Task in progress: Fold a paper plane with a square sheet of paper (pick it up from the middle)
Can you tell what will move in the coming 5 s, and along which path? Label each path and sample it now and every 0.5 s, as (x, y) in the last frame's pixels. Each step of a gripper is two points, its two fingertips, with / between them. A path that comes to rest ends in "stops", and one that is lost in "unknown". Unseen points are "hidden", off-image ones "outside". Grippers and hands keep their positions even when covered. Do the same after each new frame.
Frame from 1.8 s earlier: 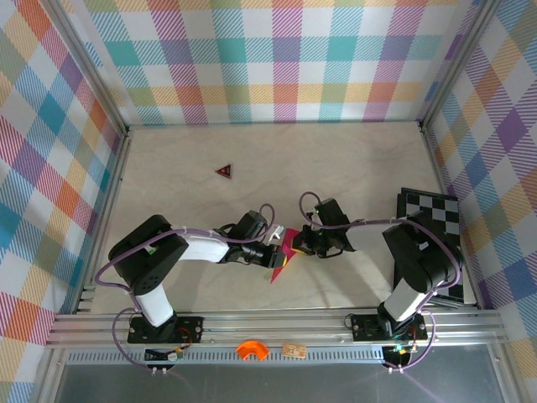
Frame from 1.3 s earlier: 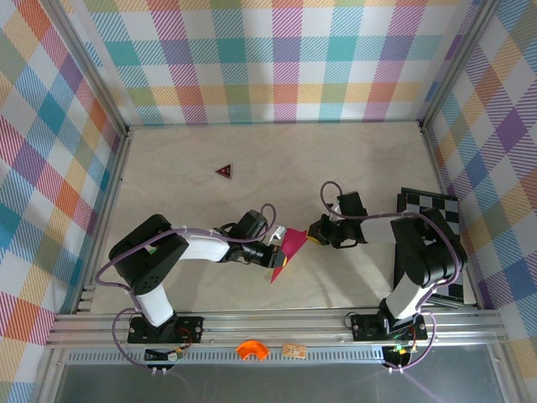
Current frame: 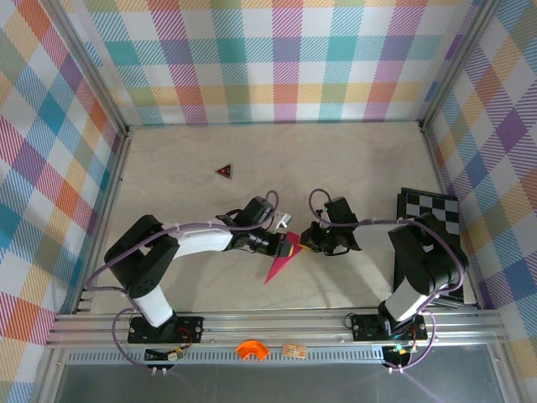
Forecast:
robot's left gripper: (291, 253)/(291, 253) (290, 261)/(290, 261) (268, 277)/(268, 278) (270, 264)/(270, 264) (282, 259)/(282, 259) (282, 259)/(282, 259) (281, 259)/(281, 259) (275, 247)/(277, 247) (260, 238)/(266, 238) (271, 241)/(277, 241) (276, 242)/(280, 241)
robot's right gripper: (301, 243)/(302, 244) (301, 244)/(302, 244) (301, 244)/(302, 244) (301, 244)/(302, 244) (300, 238)/(302, 239) (301, 244)/(302, 245) (308, 233)/(314, 237) (306, 240)/(315, 245) (305, 245)/(313, 251) (300, 247)/(305, 249) (298, 249)/(301, 251)

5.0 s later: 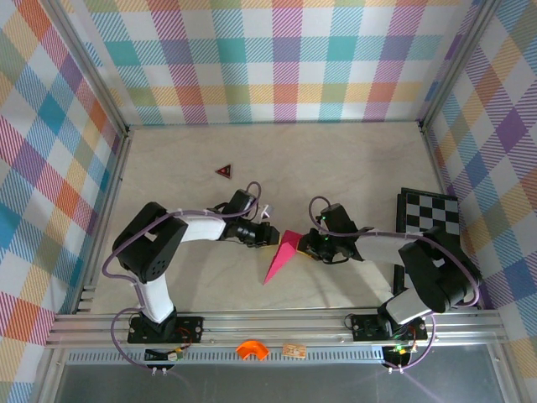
pink folded paper plane: (285, 251) (285, 251) (285, 251) (285, 251) (282, 244) (275, 241) (270, 241) (268, 244) stops
robot's left gripper: (276, 242)/(279, 242) (278, 242)/(283, 241) (282, 244)/(286, 243) (283, 245)/(286, 244) (281, 237)/(281, 237) (270, 232)/(271, 232) (269, 233)/(269, 233) (265, 236)/(265, 236) (260, 239)/(267, 240) (261, 250)/(270, 251) (262, 255)/(270, 256)
robot's right gripper: (298, 249)/(301, 251) (299, 251)/(302, 253) (298, 251)/(301, 253) (298, 251)/(301, 253) (297, 246)/(305, 250) (294, 236)/(304, 241) (276, 238)/(285, 243) (279, 244)/(282, 246) stops

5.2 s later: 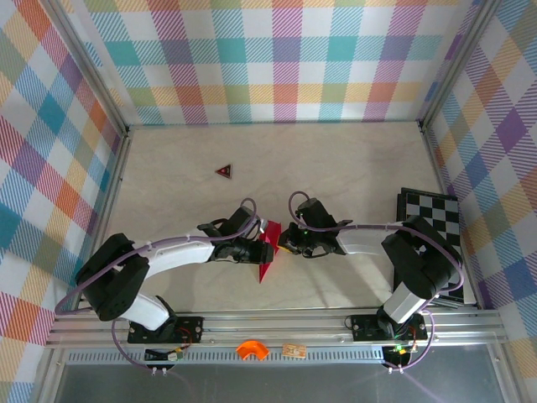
pink folded paper plane: (268, 246) (268, 246) (268, 246) (268, 246) (266, 244) (263, 240) stops
robot's left gripper: (262, 256)/(271, 257) (265, 254)/(272, 255) (263, 257)/(267, 258) (263, 259)/(267, 260) (265, 257)/(266, 257) (259, 245)/(260, 245) (257, 249)/(257, 249) (256, 250)/(259, 250) (253, 249)/(260, 250) (253, 250)/(266, 251) (253, 250)/(266, 250)
robot's right gripper: (279, 245)/(280, 246) (279, 245)/(280, 246) (278, 245)/(280, 246) (278, 246)/(280, 247) (278, 244)/(283, 247) (299, 244)/(308, 249) (306, 247)/(315, 252) stops

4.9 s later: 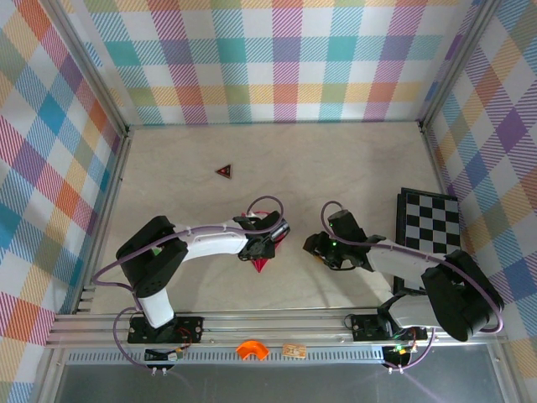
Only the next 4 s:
robot's left gripper: (253, 250)/(266, 250) (251, 246)/(265, 245) (236, 233)/(253, 233) (182, 221)/(213, 214) (164, 219)/(195, 210) (159, 212)/(190, 205) (173, 203)/(202, 203) (163, 204)/(191, 200) (167, 200)/(195, 198)
robot's right gripper: (307, 248)/(316, 254) (310, 243)/(320, 249) (325, 226)/(346, 234) (354, 211)/(382, 210) (360, 206)/(386, 204) (355, 198)/(383, 196) (360, 196)/(388, 196) stops

